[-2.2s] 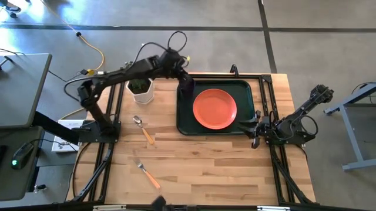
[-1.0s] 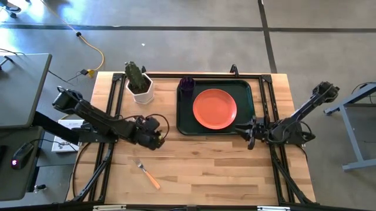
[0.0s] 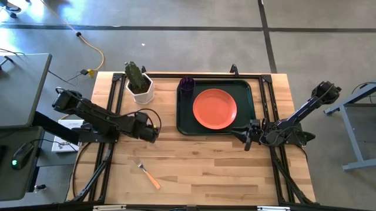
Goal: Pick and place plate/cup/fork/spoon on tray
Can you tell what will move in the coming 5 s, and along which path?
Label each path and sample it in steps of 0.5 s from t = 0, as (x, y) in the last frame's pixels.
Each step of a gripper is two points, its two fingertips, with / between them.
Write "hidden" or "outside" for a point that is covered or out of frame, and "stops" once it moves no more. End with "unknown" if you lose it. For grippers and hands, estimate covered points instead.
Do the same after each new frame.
spoon with orange handle: hidden hidden hidden (143, 132) hidden (155, 131) (171, 134) (177, 139) (184, 139) (187, 134) (187, 131)
robot's left gripper: (145, 127)/(150, 128) (140, 130)/(146, 131) (141, 128)/(146, 129) (145, 130)/(146, 131) (144, 132)/(146, 133) (155, 129)/(156, 130) (175, 134)/(175, 136) (181, 136)/(182, 138) (189, 140)/(190, 142) (189, 134)/(190, 136) (188, 129)/(189, 131)
robot's right gripper: (230, 132)/(231, 130) (230, 132)/(231, 130) (230, 132)/(231, 130) (230, 133)/(231, 130) (230, 133)/(231, 130) (227, 129)/(228, 126) (206, 131)/(208, 126) (203, 141)/(205, 136) (202, 140)/(204, 135) (207, 138)/(210, 133) (208, 137)/(211, 132)

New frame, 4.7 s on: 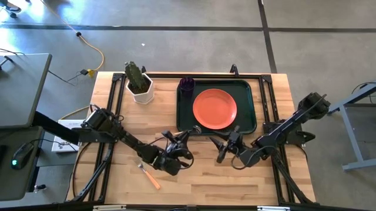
spoon with orange handle: (187, 131) (187, 131) (187, 131) (201, 122) (228, 111) (245, 106) (242, 107) (238, 109) stops
robot's left gripper: (188, 131)/(189, 132) (188, 128)/(189, 130) (188, 128)/(189, 129) (191, 131)/(193, 134) (196, 132)/(197, 137) (197, 125)/(198, 129) (197, 121)/(198, 125) (193, 124)/(194, 128) (187, 126)/(189, 130) (188, 131)/(189, 134) (158, 146)/(160, 149)
robot's right gripper: (210, 137)/(213, 132) (205, 136)/(207, 131) (199, 131)/(202, 126) (204, 121)/(204, 121) (239, 95)/(239, 95) (246, 93)/(246, 93) (240, 94)/(240, 94) (234, 94)/(234, 93) (235, 91)/(236, 89) (236, 84)/(236, 83) (236, 109)/(236, 109)

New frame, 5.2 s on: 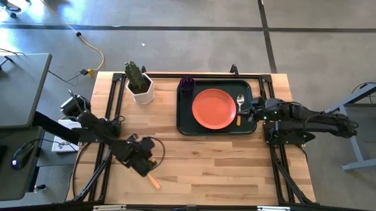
fork with orange handle: (147, 173) (149, 173) (151, 172) (153, 171) (156, 169) (170, 162) (183, 154) (190, 151) (204, 142) (219, 131) (237, 119)
robot's left gripper: (150, 147)/(152, 151) (151, 167)/(150, 174) (144, 168)/(143, 172) (154, 162)/(153, 166) (155, 160)/(153, 164) (166, 160)/(166, 160) (179, 152)/(179, 153) (187, 152)/(187, 152) (187, 152)/(187, 152) (177, 142)/(178, 146) (168, 134)/(170, 138)
robot's right gripper: (237, 114)/(237, 114) (224, 126)/(224, 126) (217, 142)/(217, 142) (217, 149)/(217, 149) (217, 157)/(217, 157) (216, 171)/(216, 171) (202, 161)/(202, 158) (195, 157)/(194, 149) (196, 156)/(196, 151) (206, 144)/(206, 142) (240, 123)/(242, 122)

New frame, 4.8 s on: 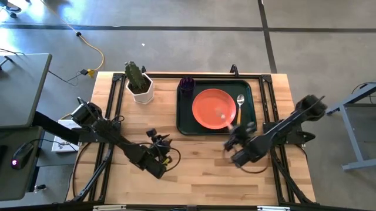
fork with orange handle: (229, 125) (246, 112) stops
robot's left gripper: (170, 135)/(172, 139) (169, 131)/(172, 135) (169, 130)/(172, 134) (169, 131)/(171, 135) (169, 131)/(171, 135) (169, 132)/(171, 136) (168, 133)/(170, 137) (180, 139)/(181, 144) (193, 126)/(193, 131) (171, 113)/(171, 119) (156, 97)/(158, 101)
robot's right gripper: (228, 130)/(230, 129) (247, 117)/(249, 117) (243, 115)/(245, 115) (245, 114)/(247, 114) (243, 116)/(245, 116) (242, 116)/(247, 116) (238, 115)/(245, 113) (207, 144)/(208, 137) (216, 137)/(216, 130) (234, 127)/(234, 120) (245, 118)/(245, 112)

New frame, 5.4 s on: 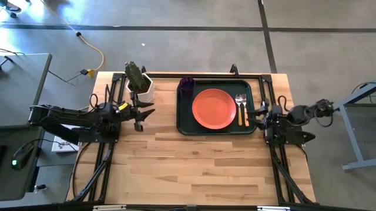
robot's left gripper: (155, 104)/(156, 109) (146, 103)/(147, 108) (145, 103)/(146, 108) (144, 102)/(145, 106) (146, 106)/(148, 110) (150, 112)/(150, 112) (148, 112)/(148, 112) (150, 119)/(150, 119) stops
robot's right gripper: (247, 119)/(247, 113) (241, 122)/(241, 117) (239, 123)/(238, 117) (237, 121)/(236, 115) (236, 124)/(235, 118) (234, 121)/(234, 117) stops

